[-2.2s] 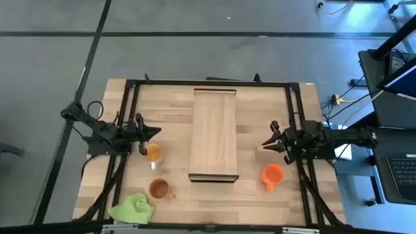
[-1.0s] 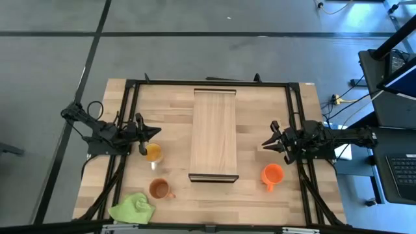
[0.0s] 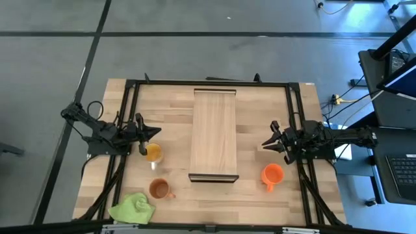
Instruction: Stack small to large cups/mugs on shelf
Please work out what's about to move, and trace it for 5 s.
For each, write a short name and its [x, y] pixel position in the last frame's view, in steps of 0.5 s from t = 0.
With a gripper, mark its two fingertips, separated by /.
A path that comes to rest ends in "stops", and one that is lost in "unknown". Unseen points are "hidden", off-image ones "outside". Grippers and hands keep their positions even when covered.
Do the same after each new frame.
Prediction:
robot's right gripper: [263, 148]/[262, 145] [263, 148]/[262, 145] [263, 148]/[262, 145] [263, 148]/[262, 145] [260, 138]/[260, 136] [261, 134]/[260, 131] [272, 122]/[271, 121] [285, 113]/[283, 111] [272, 111]/[272, 109] [266, 120]/[266, 118] [280, 126]/[281, 123]

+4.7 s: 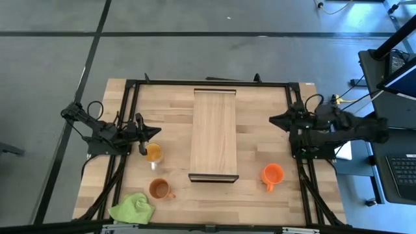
orange plastic mug: [272, 175] [272, 175] [272, 175] [272, 175] [272, 175] [272, 175] [272, 175] [272, 175] [272, 175] [271, 170] [269, 162]
robot's right gripper: [269, 121]/[269, 119] [286, 133]/[287, 131] [282, 149]/[286, 145] [282, 160]/[285, 155] [278, 168]/[282, 163] [273, 165]/[277, 160] [274, 167]/[278, 162] [277, 167]/[278, 165] [277, 167]/[278, 166] [278, 167]/[278, 166] [274, 160]/[274, 160]

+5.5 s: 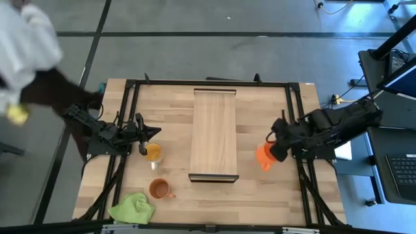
orange plastic mug: [266, 155] [246, 136] [226, 117] [218, 109] [218, 108] [218, 108] hidden hidden hidden hidden [220, 100]
robot's right gripper: [275, 145]/[276, 145] [252, 112]/[252, 112] [231, 103]/[231, 102] [225, 100]/[225, 99] [225, 99]/[226, 98] [219, 98]/[222, 95] [211, 104]/[213, 102] [209, 114]/[209, 114] [210, 121]/[210, 121] [218, 120]/[218, 120] [224, 120]/[224, 120]

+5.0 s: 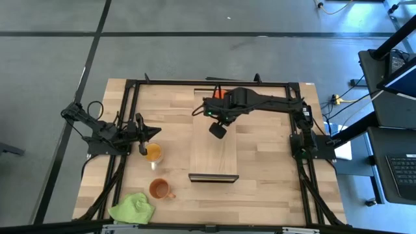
orange plastic mug: [220, 100] [220, 102] [220, 103] [220, 104] [220, 104] [220, 106] [220, 110] [221, 112] [226, 107] stops
robot's right gripper: [224, 120]/[224, 120] [220, 118]/[222, 115] [228, 89]/[235, 86] [225, 96]/[231, 94] [226, 96]/[231, 93] [227, 97]/[228, 96] [226, 99]/[226, 98] [220, 98]/[220, 98] [219, 99]/[219, 98] [220, 98]/[221, 96] [227, 88]/[228, 84]

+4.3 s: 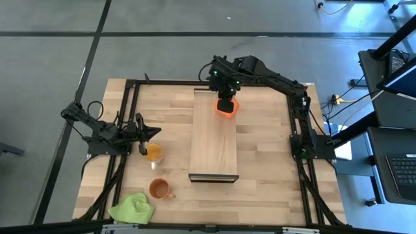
robot's left gripper: [161, 129]/[161, 129] [161, 129]/[161, 129] [161, 129]/[161, 129] [161, 129]/[161, 129] [160, 129]/[160, 129] [156, 121]/[156, 121] [185, 109]/[185, 109] [205, 100]/[205, 100] [213, 101]/[213, 101] [213, 104]/[213, 104] [208, 104]/[208, 104]
robot's right gripper: [220, 99]/[220, 97] [223, 92]/[224, 88] [236, 83]/[239, 78] [235, 85]/[238, 81] [235, 85]/[238, 81] [229, 88]/[233, 84] [237, 75]/[243, 71] [253, 95]/[259, 93] [244, 114]/[250, 113] [241, 114]/[247, 113] [238, 113]/[243, 112]

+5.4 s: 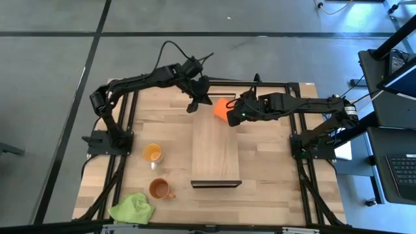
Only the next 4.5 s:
orange plastic mug: [224, 109] [220, 111] [215, 112] [214, 114] stops
robot's left gripper: [213, 105]/[213, 105] [220, 108]/[220, 108] [219, 110]/[219, 110] [224, 112]/[224, 112] [221, 109]/[221, 109] [212, 97]/[212, 97] [213, 100]/[213, 100] [209, 104]/[209, 104] [204, 108]/[204, 108] [205, 112]/[205, 112]
robot's right gripper: [237, 113]/[243, 112] [235, 114]/[240, 112] [227, 120]/[232, 119] [224, 124]/[229, 121] [229, 120]/[233, 117] [225, 113]/[228, 112] [225, 122]/[227, 121] [218, 128]/[220, 127] [221, 121]/[223, 120] [224, 116]/[226, 115]

